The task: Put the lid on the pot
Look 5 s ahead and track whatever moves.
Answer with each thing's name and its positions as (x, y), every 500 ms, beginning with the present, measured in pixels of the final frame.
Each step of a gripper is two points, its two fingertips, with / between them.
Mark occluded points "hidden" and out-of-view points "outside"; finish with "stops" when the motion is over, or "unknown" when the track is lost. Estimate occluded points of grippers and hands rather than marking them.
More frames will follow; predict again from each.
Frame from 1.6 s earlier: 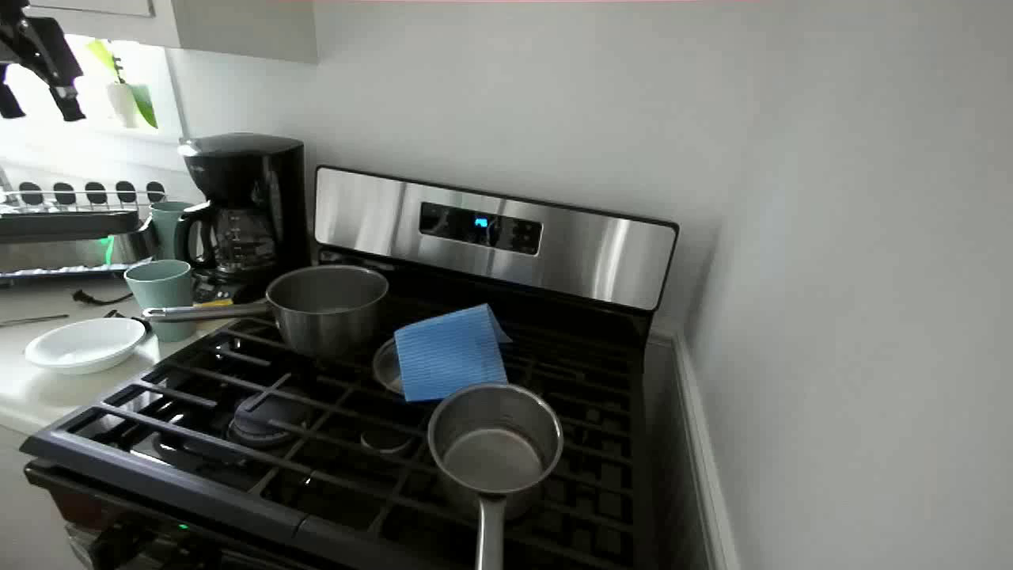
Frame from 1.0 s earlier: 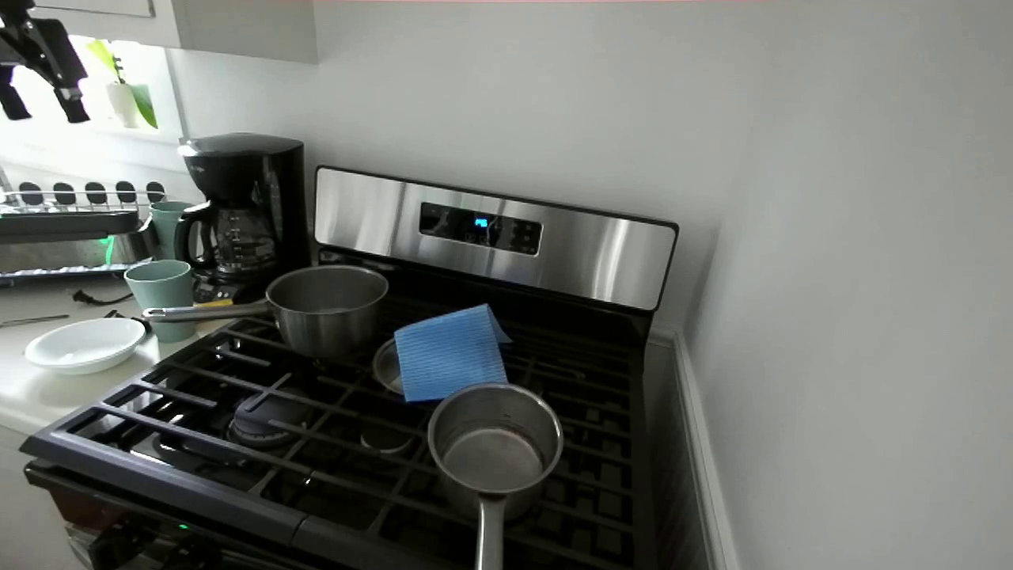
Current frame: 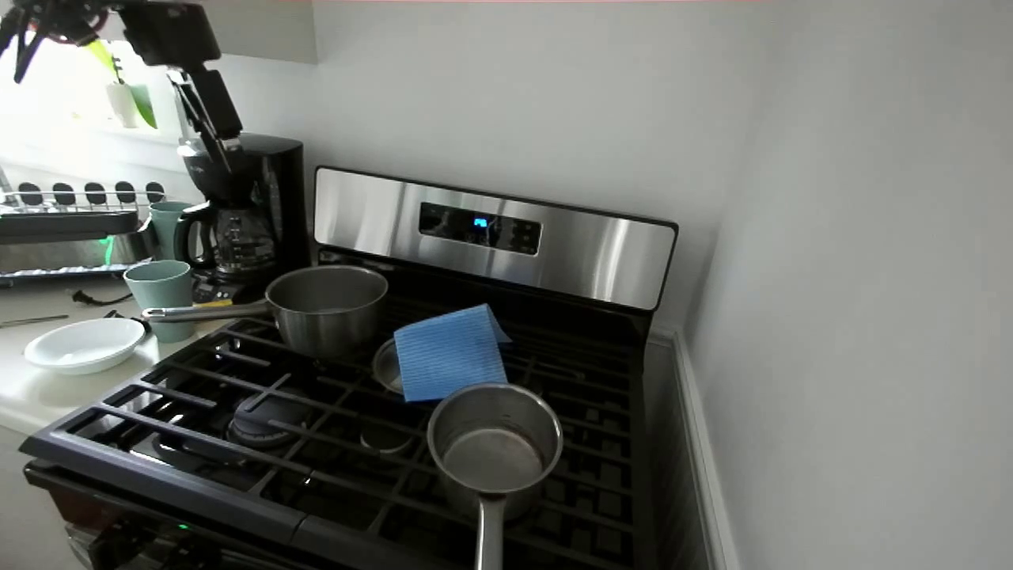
gripper: (241, 169)/(222, 161) (308, 204)/(304, 194) (310, 214)/(309, 203) (354, 260)/(350, 244) (396, 298)/(389, 278) (404, 307)/(398, 286) (413, 321)/(408, 299) (423, 341)/(421, 317) (429, 356)/(429, 333) (430, 357)/(430, 345) (433, 353)/(433, 350)

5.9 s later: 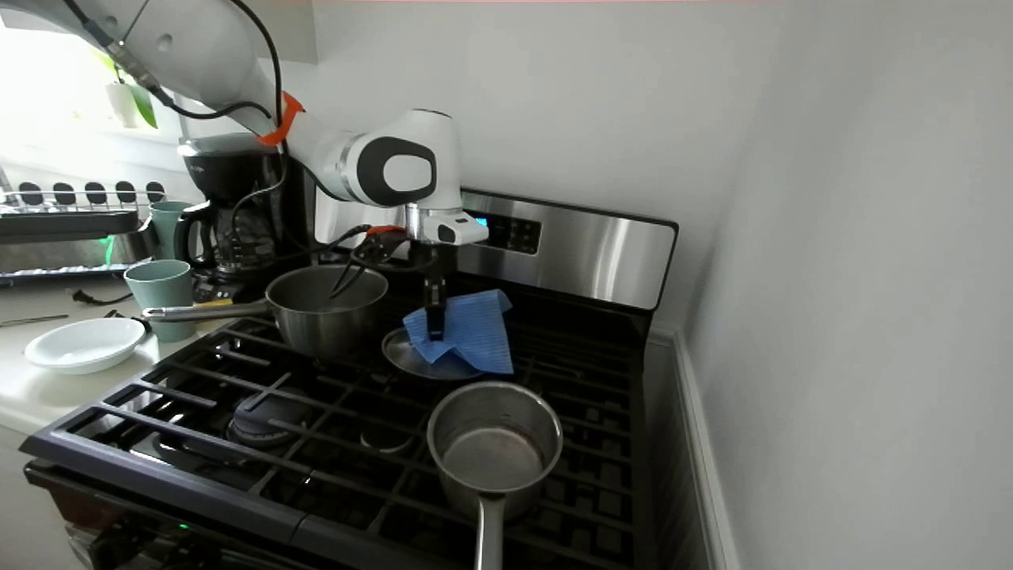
metal pot lid: (438, 350) (438, 327) (437, 305) (434, 286) (419, 285) (405, 283) (381, 280) (344, 276) (329, 283) stops
blue cloth: (462, 331) (462, 304) (461, 278) (458, 256) (444, 254) (429, 252) (406, 249) (370, 245) (353, 249) stops
gripper: (438, 345)/(438, 342) (440, 339)/(440, 336) (451, 302)/(451, 299) (431, 273)/(430, 271) (414, 264)/(413, 262) (411, 267)/(410, 264) (384, 271)/(383, 269) (347, 263)/(346, 261) (331, 271)/(331, 268) stops

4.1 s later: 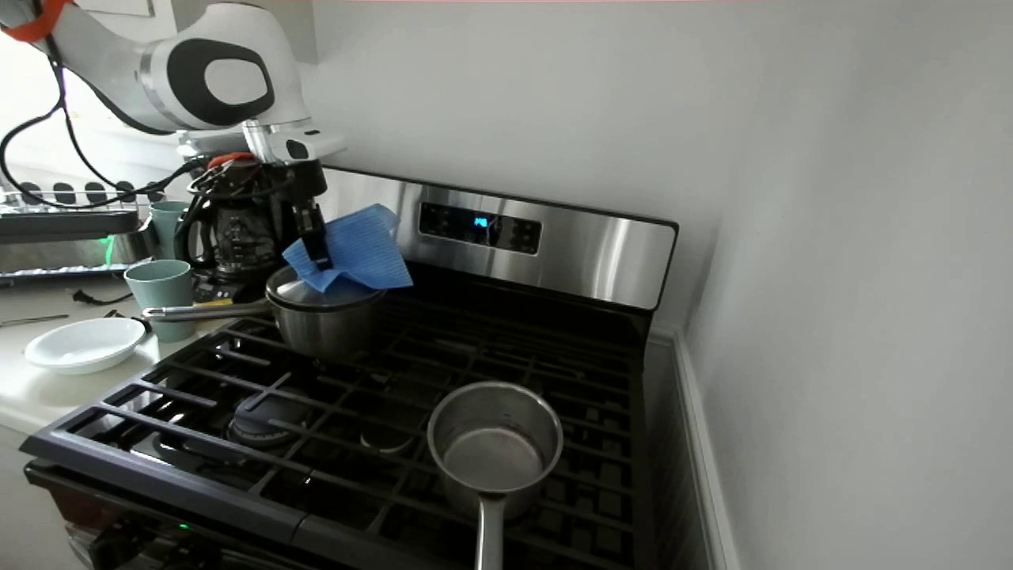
blue cloth: (350, 250) (348, 252) (347, 254) (345, 257) (344, 259) (344, 261) (344, 261) (346, 260) (346, 264) (349, 270) (350, 273)

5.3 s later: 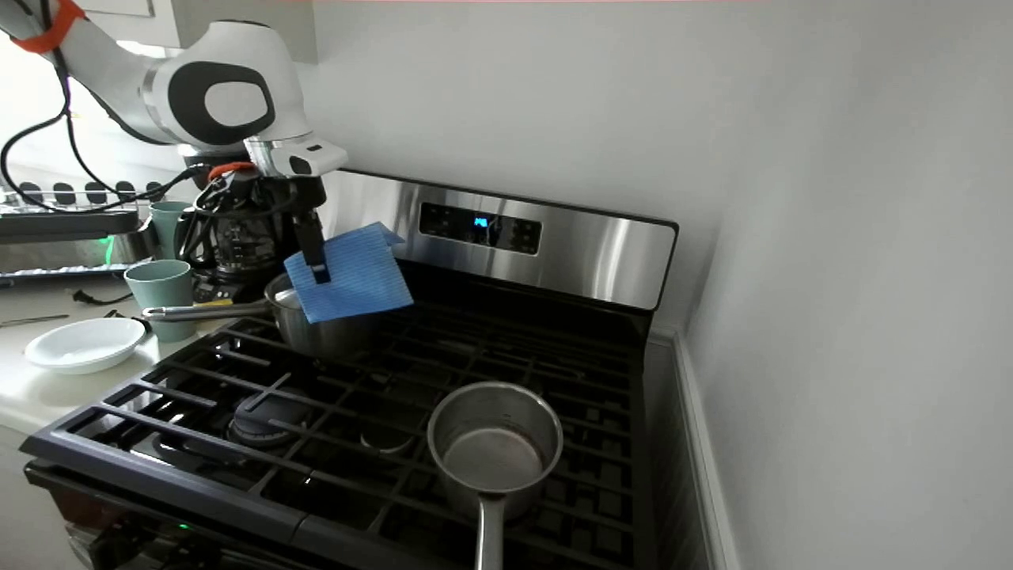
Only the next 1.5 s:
gripper: (325, 282)/(322, 260) (331, 267)/(328, 246) (332, 242)/(330, 222) (339, 198)/(341, 180)

